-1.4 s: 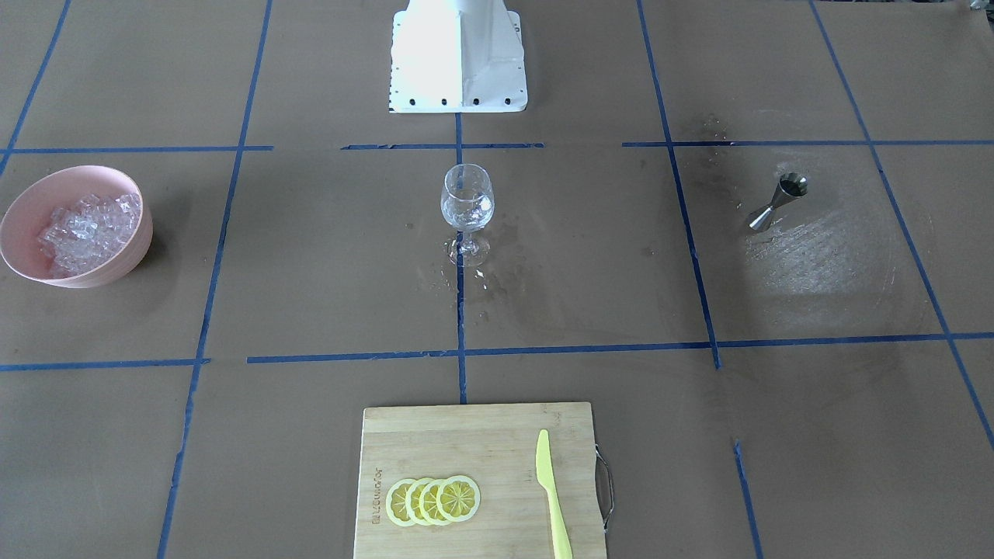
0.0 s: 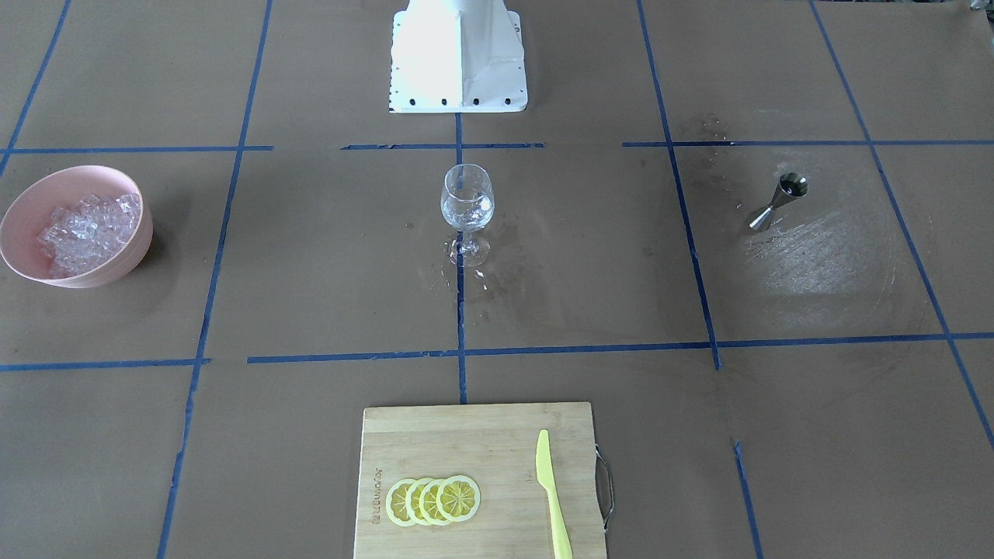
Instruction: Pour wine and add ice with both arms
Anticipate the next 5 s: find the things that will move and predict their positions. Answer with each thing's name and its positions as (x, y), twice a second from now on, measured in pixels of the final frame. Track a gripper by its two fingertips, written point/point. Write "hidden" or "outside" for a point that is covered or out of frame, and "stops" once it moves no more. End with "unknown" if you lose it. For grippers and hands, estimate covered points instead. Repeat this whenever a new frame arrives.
robot's left gripper: outside outside/(977, 233) (953, 252)/(894, 232) (903, 222)/(845, 205) (875, 189)/(820, 174) (843, 158)/(796, 144) (814, 160)/(768, 151) (798, 166)/(752, 163) (805, 174)/(758, 173) (809, 179)/(760, 182) (808, 193)/(760, 197)

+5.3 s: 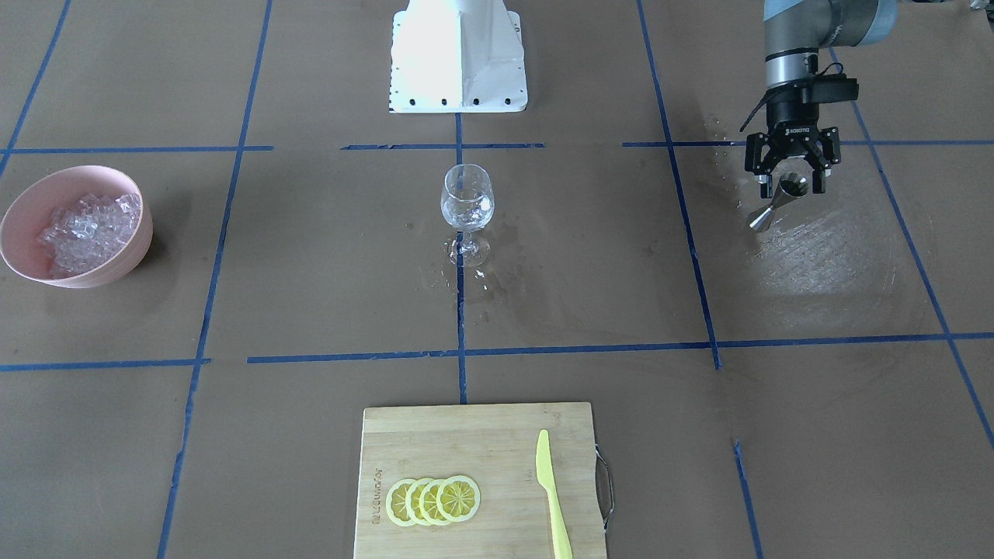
steel jigger: (778, 202) (778, 202) (778, 202) (780, 202) (780, 202) (781, 202) (782, 202) (781, 200) (776, 196) (772, 193) (710, 183)
robot's left gripper: (817, 196)/(768, 200) (815, 202)/(766, 207) (812, 207)/(763, 211) (800, 208)/(757, 211) (790, 210)/(759, 213) (789, 211)/(760, 213) (788, 211)/(763, 213) (784, 212)/(772, 213) (787, 211)/(776, 212) (771, 205)/(759, 205) (707, 201)/(694, 200)

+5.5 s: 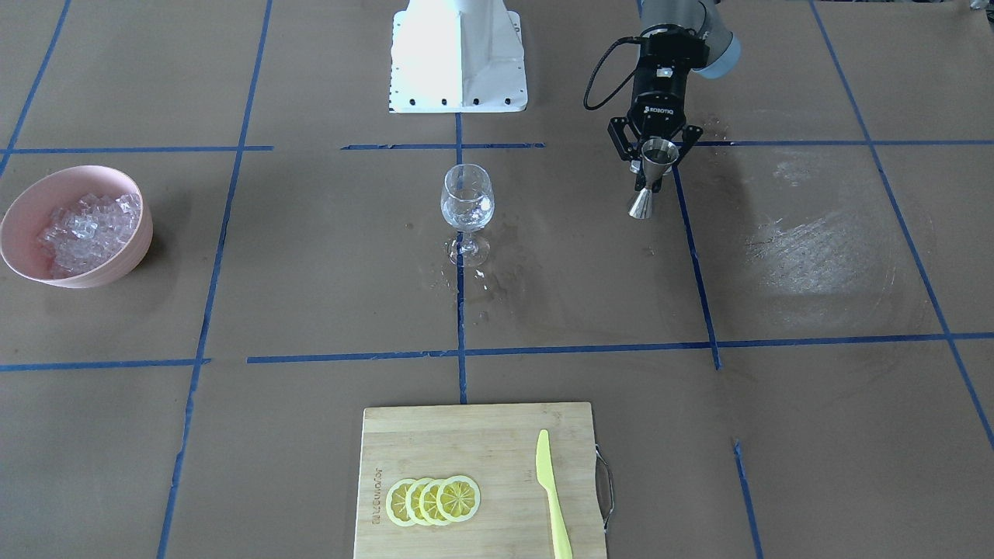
steel jigger: (652, 174) (620, 172) (584, 176) (563, 185) (544, 195) (531, 188) (519, 179) (509, 173) stops
robot's left gripper: (655, 191)/(641, 189) (613, 187)/(599, 185) (586, 190)/(572, 188) (563, 204)/(550, 201) (553, 213)/(540, 209) (537, 204)/(526, 199) (526, 191)/(516, 186) stops

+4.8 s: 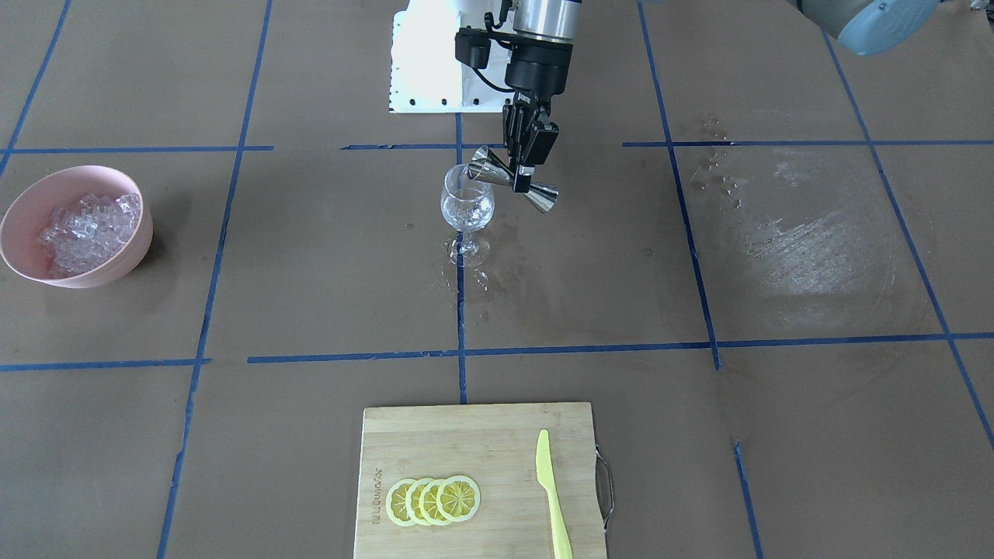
steel jigger: (509, 177) (511, 179) (513, 180) (513, 180) (512, 179) (512, 178) (511, 177) (539, 178) (568, 178) (613, 183) (707, 199)
robot's left gripper: (519, 191)/(514, 186) (522, 192)/(519, 188) (519, 191)/(519, 186) (521, 192)/(522, 188) (514, 193)/(517, 188) (511, 194)/(514, 190) (521, 187)/(522, 183) (542, 187)/(535, 183) (574, 192)/(562, 188) (635, 196)/(622, 193) (720, 203)/(707, 198)

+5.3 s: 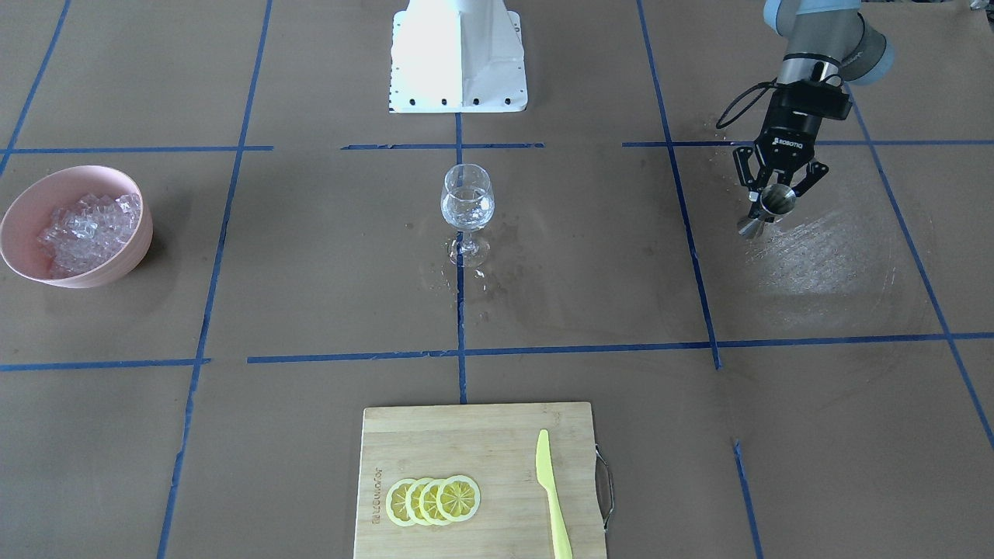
steel jigger: (767, 210) (783, 214) (798, 219) (807, 222) (800, 220) (793, 219) (790, 218) (787, 218) stops
robot's left gripper: (764, 222)/(751, 219) (788, 231)/(776, 228) (806, 235)/(794, 233) (803, 233)/(791, 232) (792, 230)/(781, 229) (789, 230)/(777, 228) (787, 229)/(775, 228) (783, 228)/(772, 227) (782, 228)/(770, 227) (783, 228)/(767, 226) (794, 226)/(760, 222)

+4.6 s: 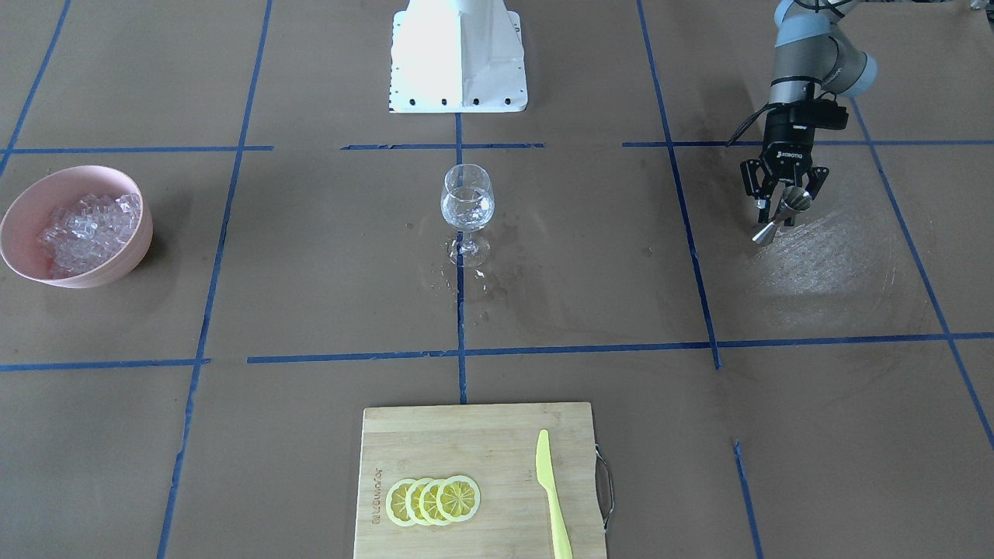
robot's left gripper: (786, 228)/(765, 225) (799, 224)/(758, 220) (794, 216)/(744, 208) (808, 191)/(758, 180) (863, 178)/(811, 166) (904, 182)/(851, 166) (946, 227)/(889, 212) (990, 255)/(931, 244) stops
robot's right gripper: outside outside outside outside (6, 275)/outside (53, 259)/outside (72, 234)/(3, 244) (102, 223)/(42, 229) (101, 222)/(51, 225) (107, 232)/(59, 236) (104, 233)/(64, 235)

